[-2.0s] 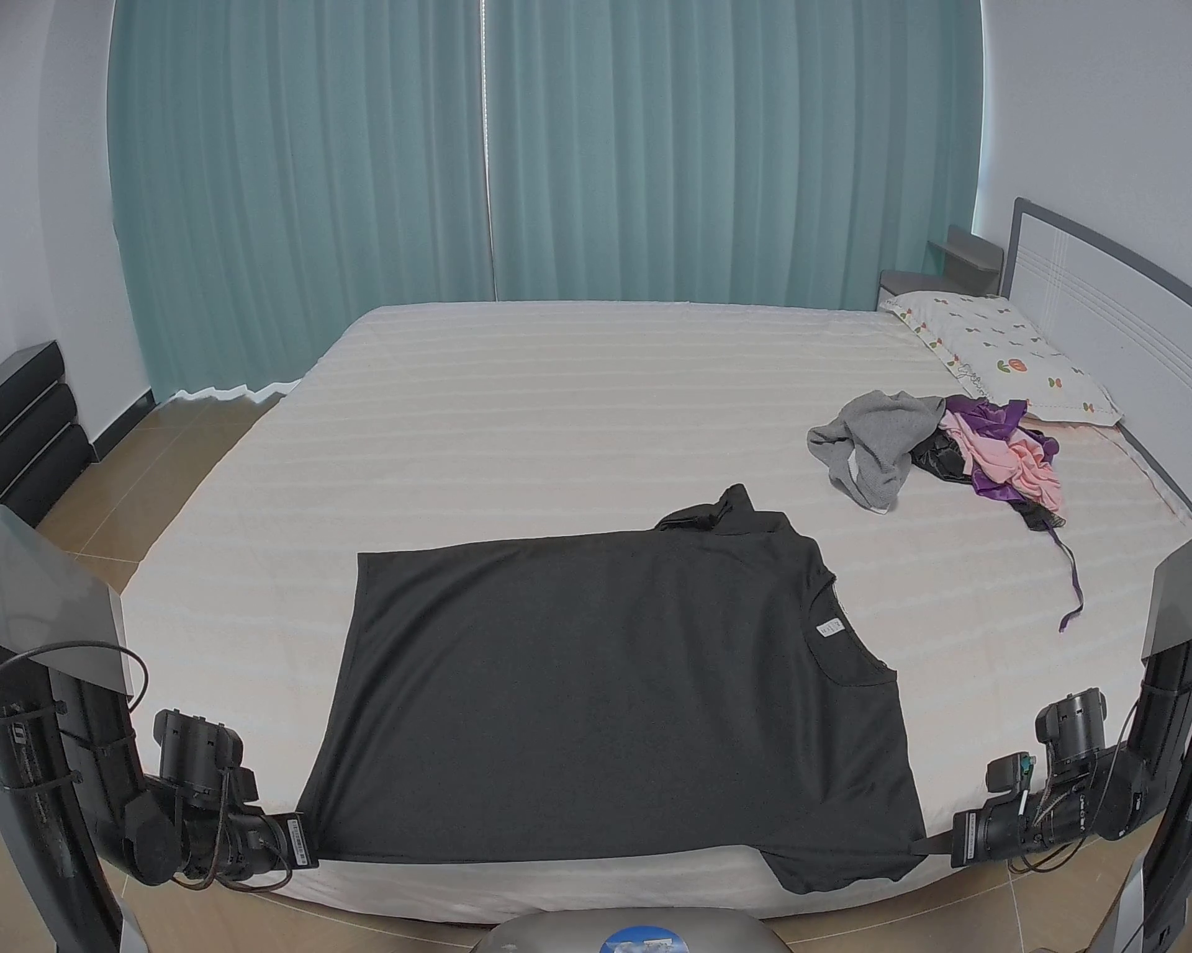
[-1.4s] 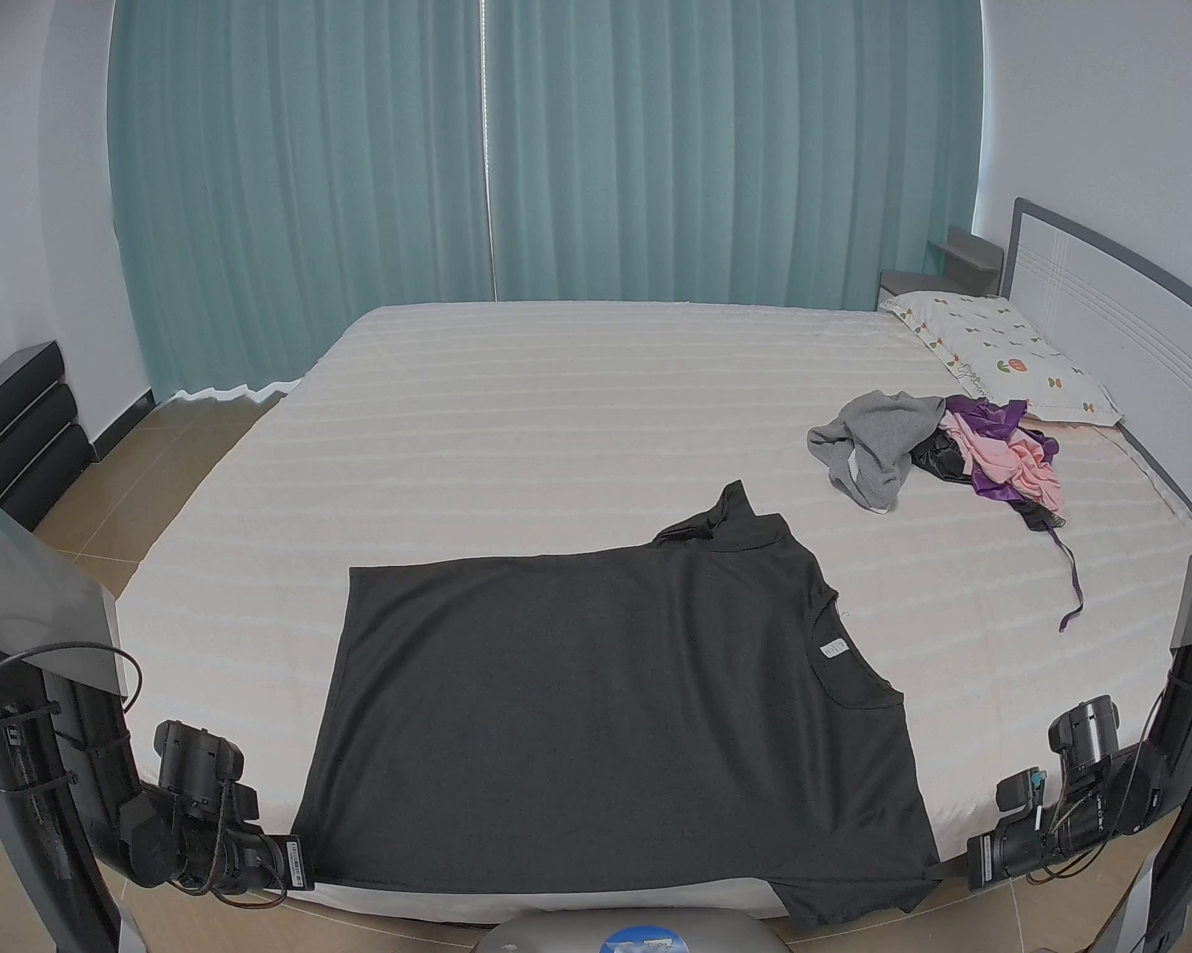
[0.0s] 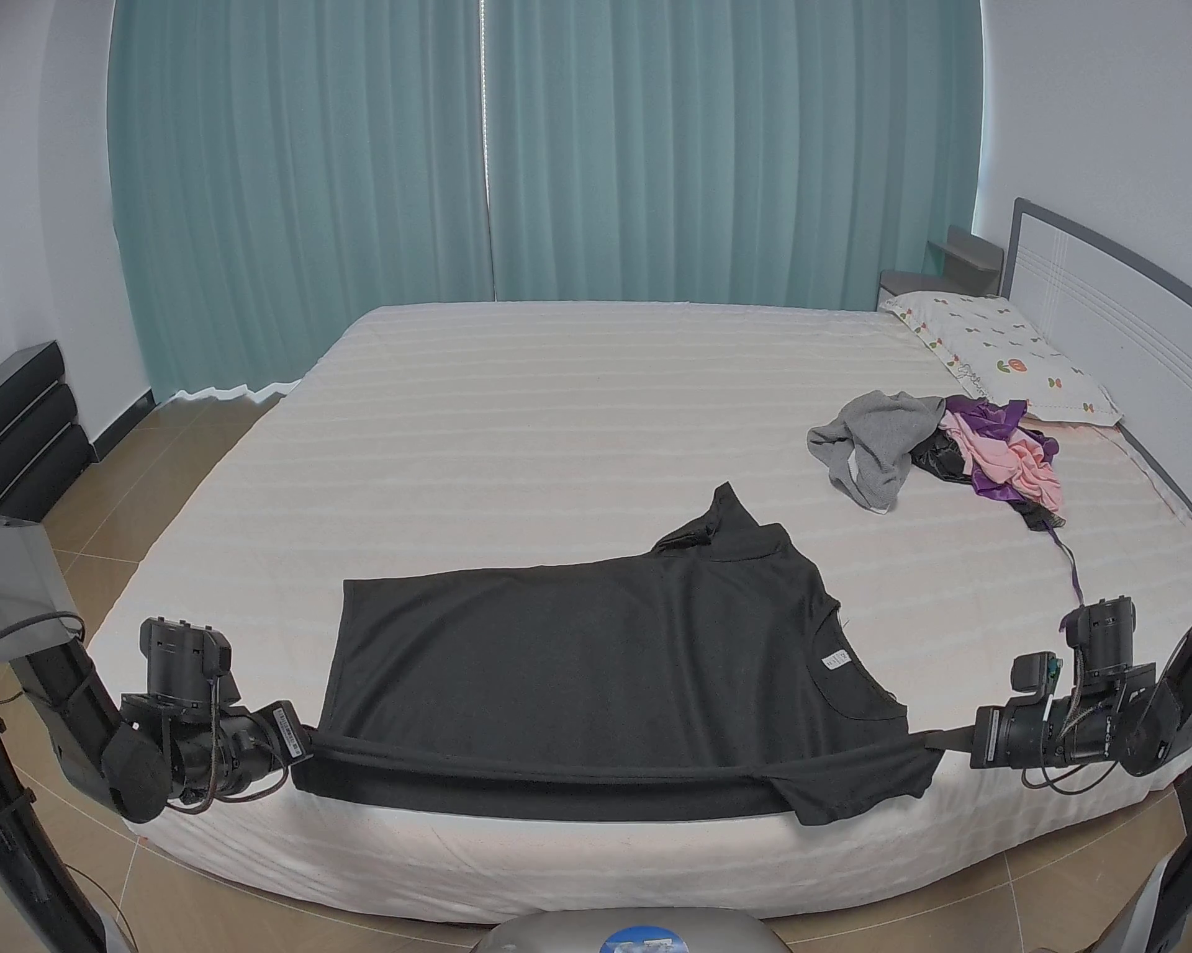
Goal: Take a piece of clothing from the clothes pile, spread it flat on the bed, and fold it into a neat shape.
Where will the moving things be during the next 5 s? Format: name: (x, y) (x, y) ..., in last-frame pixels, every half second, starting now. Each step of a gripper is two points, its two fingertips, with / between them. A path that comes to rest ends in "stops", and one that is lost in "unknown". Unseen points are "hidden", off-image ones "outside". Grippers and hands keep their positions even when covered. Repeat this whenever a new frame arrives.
black t-shirt: (628, 685) (628, 679) (625, 679) (624, 679) (624, 682) (623, 695) (622, 711) stops
robot's left gripper: (299, 739)/(303, 737) (299, 721)/(303, 718) (314, 705)/(318, 703) (314, 719)/(356, 687) (295, 720)/(343, 663) (289, 725)/(331, 664) (299, 756)/(350, 694) (335, 786)/(396, 733) (339, 770)/(403, 723) (340, 694)/(391, 633) (329, 683)/(368, 616)
robot's right gripper: (929, 742)/(932, 742) (921, 721)/(924, 721) (905, 710)/(907, 710) (871, 710)/(914, 723) (878, 713)/(926, 737) (895, 724)/(943, 751) (889, 712)/(938, 738) (869, 693)/(917, 723) (866, 695)/(915, 724) stops

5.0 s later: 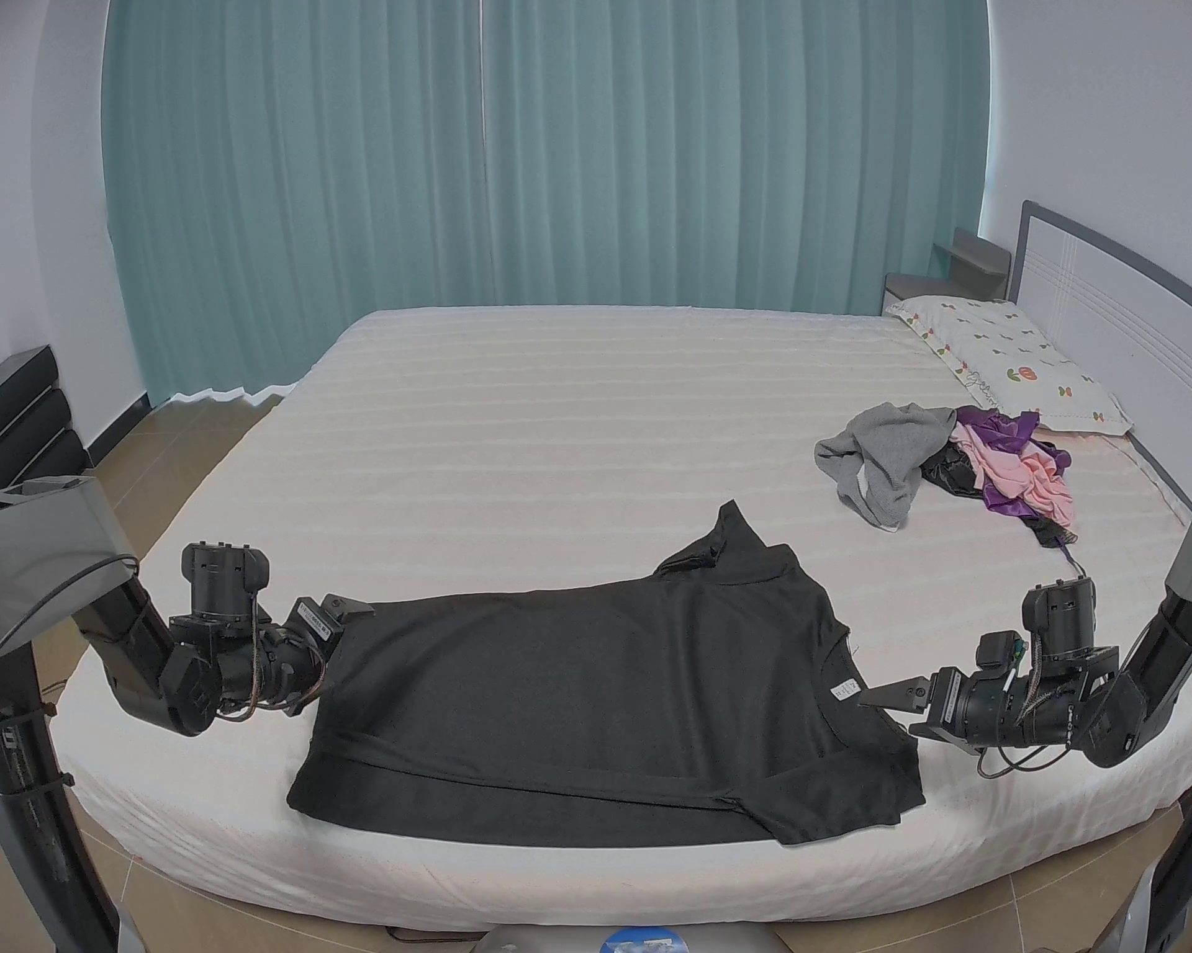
robot's left gripper: (329, 683)/(368, 616) (345, 762)/(404, 709) (373, 756)/(439, 710) (376, 700)/(425, 636) (343, 678)/(377, 607) (313, 687)/(349, 620) (305, 686)/(340, 619) stops
robot's right gripper: (863, 702)/(912, 731) (859, 714)/(909, 742) (855, 722)/(905, 749) (841, 721)/(893, 746) (722, 702)/(790, 722) (629, 749)/(706, 762) (619, 796)/(702, 797) (625, 771)/(708, 766) (630, 707)/(708, 717) (608, 789)/(689, 789) (613, 819)/(697, 804)

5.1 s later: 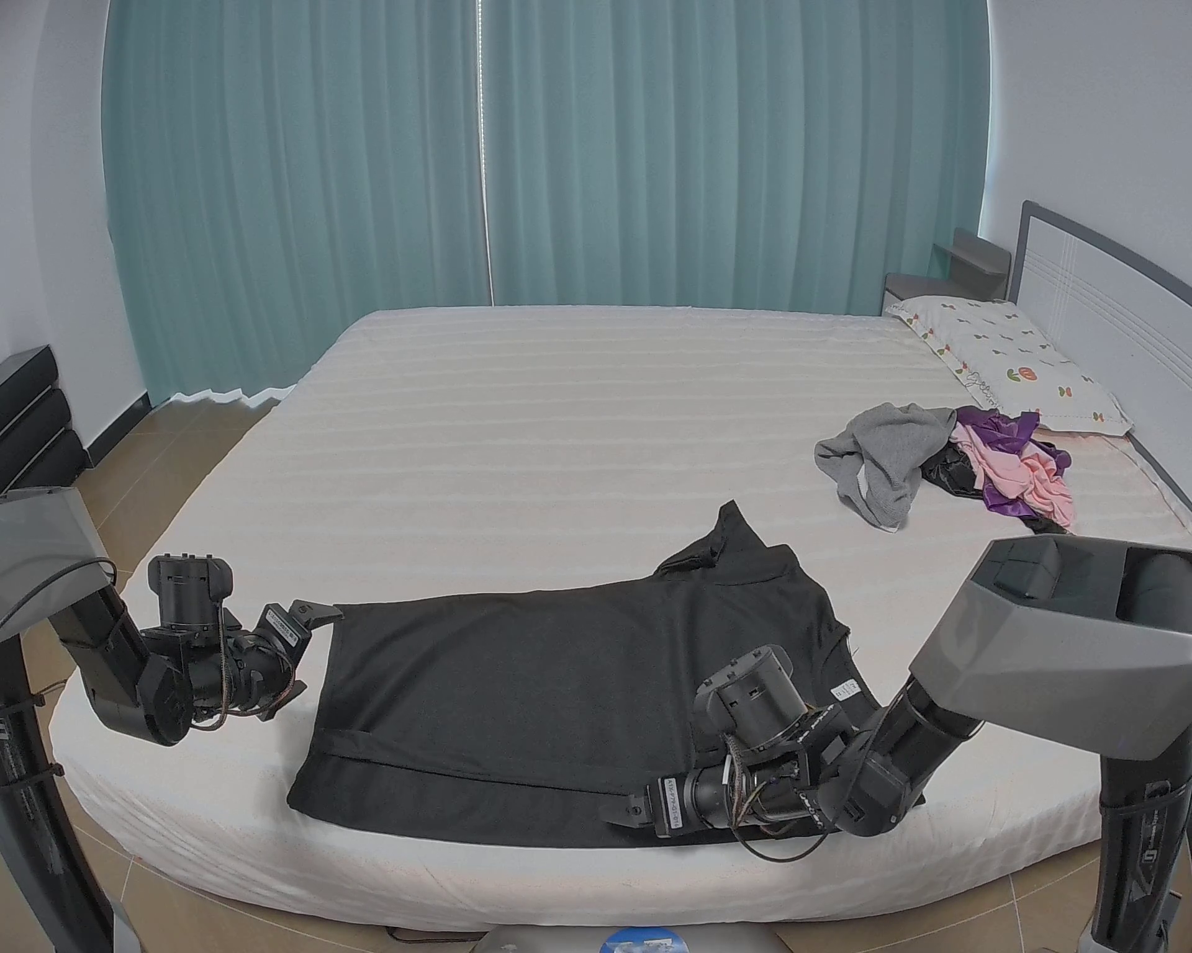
robot's left gripper: (303, 685)/(338, 618) (304, 687)/(339, 619) (303, 730)/(352, 678) (310, 739)/(362, 691) (338, 739)/(354, 728) (331, 731)/(335, 728) (329, 729)/(333, 726) (330, 730)/(334, 727) (329, 728)/(332, 725) (322, 715)/(325, 712) (325, 708)/(328, 705)
robot's right gripper: (609, 810)/(693, 796) (629, 723)/(708, 728) (698, 685)/(766, 704) (825, 662)/(875, 692) (856, 682)/(898, 710) (854, 712)/(893, 733) (853, 740)/(891, 752) (852, 753)/(878, 760) (875, 749)/(877, 749) (906, 726)/(908, 726) (904, 717)/(906, 718)

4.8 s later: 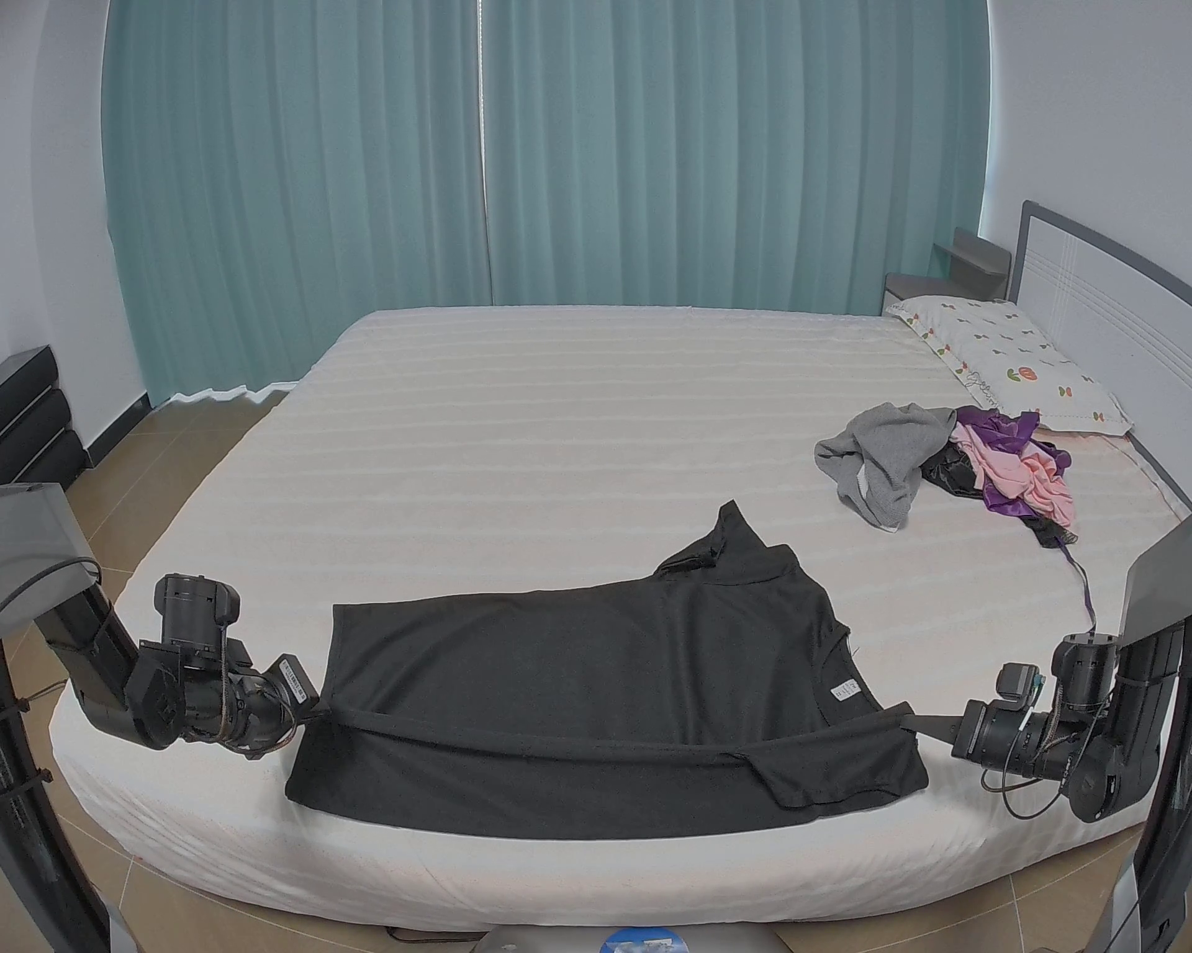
black t-shirt: (620, 705) (620, 705) (620, 705) (620, 705) (620, 715) (620, 730) stops
robot's left gripper: (322, 712)/(325, 709) (330, 714)/(333, 711) (331, 720)/(337, 714) (309, 742)/(359, 689) (306, 733)/(353, 675) (304, 708)/(350, 649) (318, 623)/(366, 573) (325, 630)/(376, 591) (332, 634)/(366, 608) (339, 610)/(342, 607) (332, 599)/(334, 596)
robot's right gripper: (906, 722)/(907, 723) (896, 715)/(898, 716) (884, 724)/(887, 726) (871, 718)/(904, 736) (880, 706)/(911, 730) (880, 704)/(911, 728) (880, 705)/(910, 730) (878, 705)/(908, 729) (877, 702)/(907, 726) (857, 649)/(898, 674) (798, 581)/(847, 609)

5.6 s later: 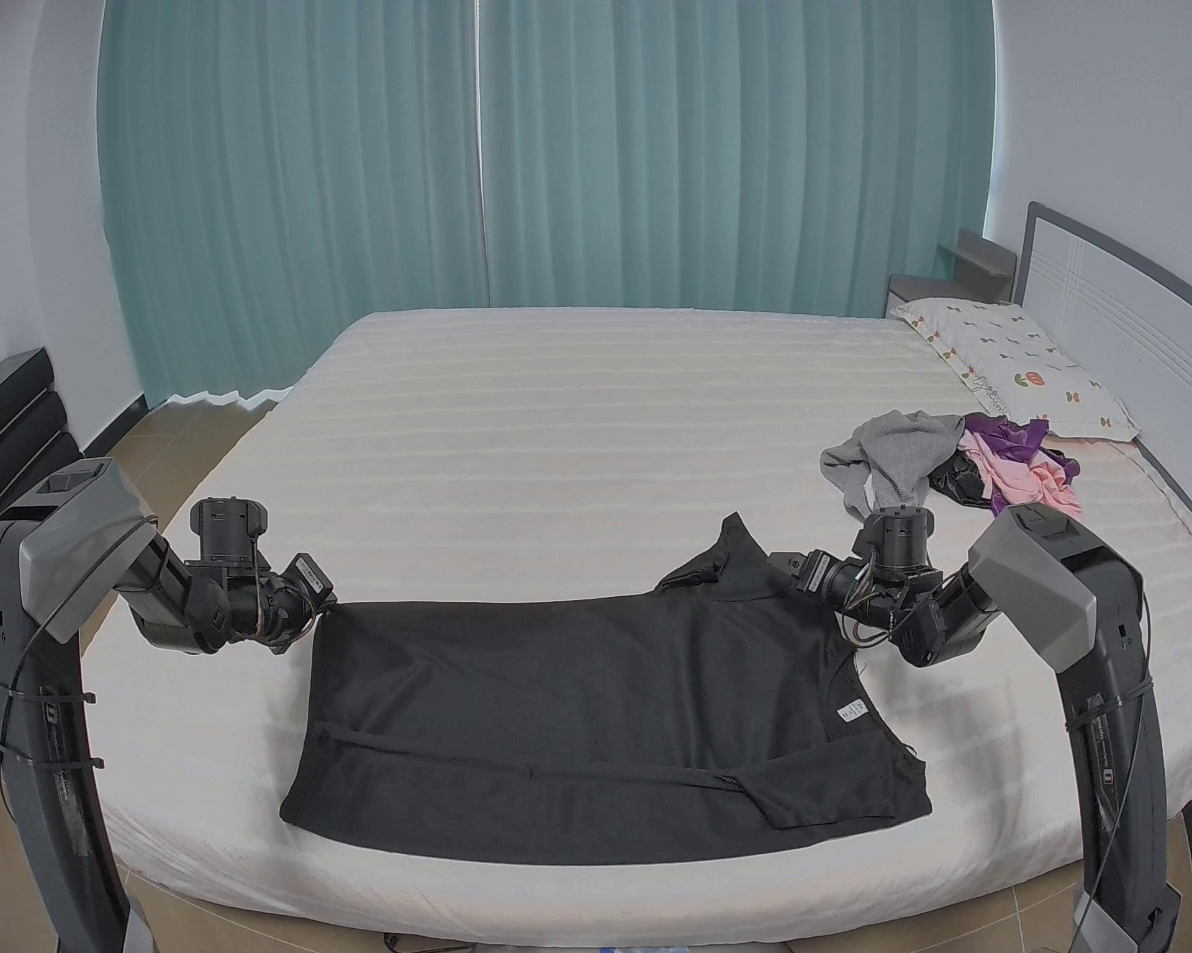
black t-shirt: (613, 722) (610, 719) (608, 716) (606, 711) (603, 704) (605, 694) (603, 700) (600, 713) stops
robot's left gripper: (331, 604)/(333, 601) (330, 602)/(333, 599) (328, 595)/(331, 592) (319, 583)/(322, 579) (315, 577)/(317, 573) (312, 570)/(314, 567) (312, 575)/(315, 571) (313, 582)/(316, 578) (311, 574)/(313, 571) (307, 606)/(309, 603) (304, 584)/(307, 580)
robot's right gripper: (773, 563)/(824, 590) (795, 582)/(799, 584) (816, 563)/(819, 565) (831, 558)/(833, 559) (841, 542)/(843, 544) (850, 527)/(853, 529) (848, 542)/(851, 544) (850, 564)/(853, 567) (853, 561)/(856, 563) (858, 582)/(860, 584) (865, 568)/(867, 570)

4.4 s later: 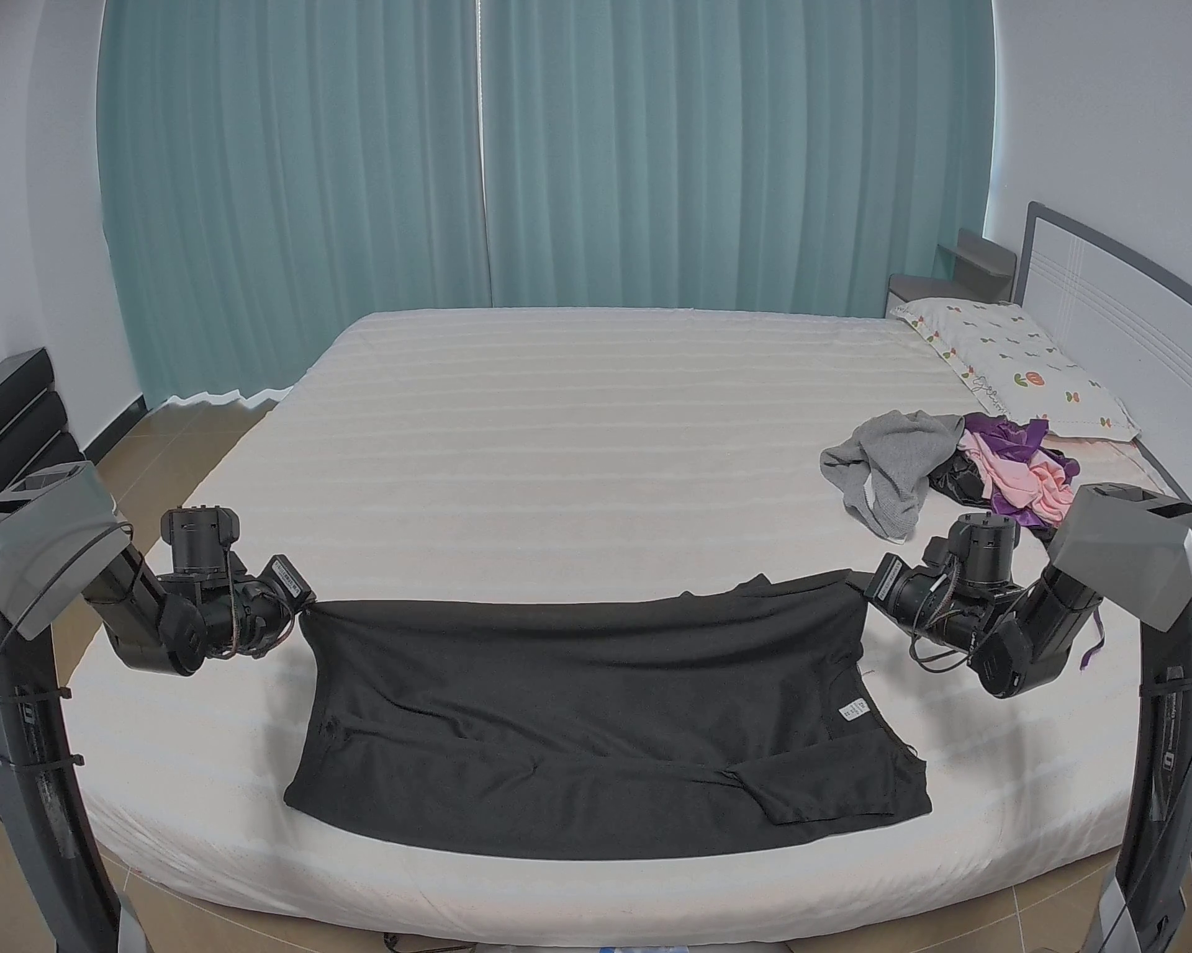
black t-shirt: (602, 722) (600, 711) (601, 716) (603, 736) (609, 754) stops
robot's left gripper: (309, 602)/(312, 598) (301, 588)/(304, 585) (316, 586)/(318, 582) (309, 618)/(312, 615) (314, 690)/(317, 687) (294, 713)/(340, 670) (294, 662)/(339, 611) (319, 676)/(359, 642) (318, 652)/(321, 650) (306, 647)/(308, 644) (306, 647)/(308, 644)
robot's right gripper: (854, 581)/(856, 583) (869, 568)/(871, 570) (858, 573)/(860, 575) (870, 611)/(872, 613) (879, 693)/(882, 694) (862, 690)/(904, 714) (858, 644)/(894, 683) (849, 641)/(885, 681) (845, 647)/(886, 684) (837, 644)/(879, 682) (855, 662)/(858, 664)

